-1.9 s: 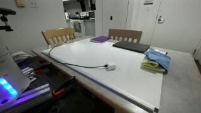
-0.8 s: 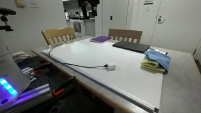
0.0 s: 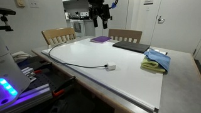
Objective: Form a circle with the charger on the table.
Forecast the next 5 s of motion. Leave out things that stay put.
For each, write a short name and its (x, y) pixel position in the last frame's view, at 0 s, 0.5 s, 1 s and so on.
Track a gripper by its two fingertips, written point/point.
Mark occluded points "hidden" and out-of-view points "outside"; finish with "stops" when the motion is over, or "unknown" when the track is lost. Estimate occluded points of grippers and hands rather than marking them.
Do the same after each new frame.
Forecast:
gripper: (105, 28)/(97, 27) (110, 36)/(102, 34) (114, 47)/(106, 43) (116, 54)/(108, 49) (115, 60)/(107, 55) (114, 65)/(107, 59) (115, 68)/(108, 62) (114, 70)/(107, 63) (113, 69)/(109, 65) (113, 66)/(108, 63) (112, 62)/(106, 60)

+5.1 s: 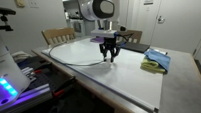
white charger with black cable: (83, 59) (82, 58) (80, 55) (79, 54) (76, 55) (72, 56) (71, 56) (71, 54) (69, 53) (68, 54) (68, 54)
gripper: (112, 62)/(105, 60) (111, 59)/(104, 58) (108, 52)/(102, 52) (106, 51)/(100, 51) (100, 52)/(94, 53) (90, 53)/(85, 54) (90, 53)/(85, 54) (89, 50)/(86, 51) (83, 49)/(81, 51) (78, 50)/(77, 53) (79, 47)/(78, 51)

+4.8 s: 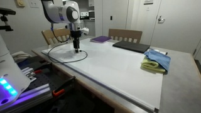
gripper: (78, 49)/(77, 52) (82, 45)/(78, 48) (83, 44)/(77, 47) (82, 46)/(74, 48) (77, 46)/(68, 48) (77, 47)/(67, 48) (77, 44)/(68, 47) (73, 43)/(64, 45) (72, 43)/(63, 44) (71, 45)/(63, 46) (69, 44)/(60, 45)

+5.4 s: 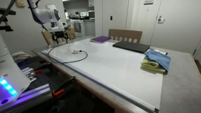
gripper: (67, 42)/(59, 44) (70, 43)/(62, 43) (70, 43)/(64, 42) (70, 43)/(64, 42) (70, 43)/(63, 42) (70, 43)/(63, 42) (69, 43)/(66, 42) (68, 43)/(67, 43) (67, 43)/(67, 43) (70, 40)/(69, 40) (74, 37)/(74, 37)

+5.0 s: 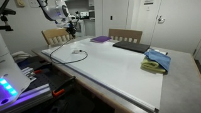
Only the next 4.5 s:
white charger with black cable: (69, 53) (70, 53) (70, 53) (70, 53) (70, 53) (70, 53) (71, 54) (74, 54) stops
gripper: (74, 37)/(74, 37) (74, 36)/(74, 36) (81, 37)/(80, 37) (83, 39)/(83, 39) (84, 39)/(84, 39) (84, 40)/(84, 40) (90, 42)/(90, 42) (97, 43)/(97, 43) (100, 47)/(100, 47) (96, 49)/(97, 49)

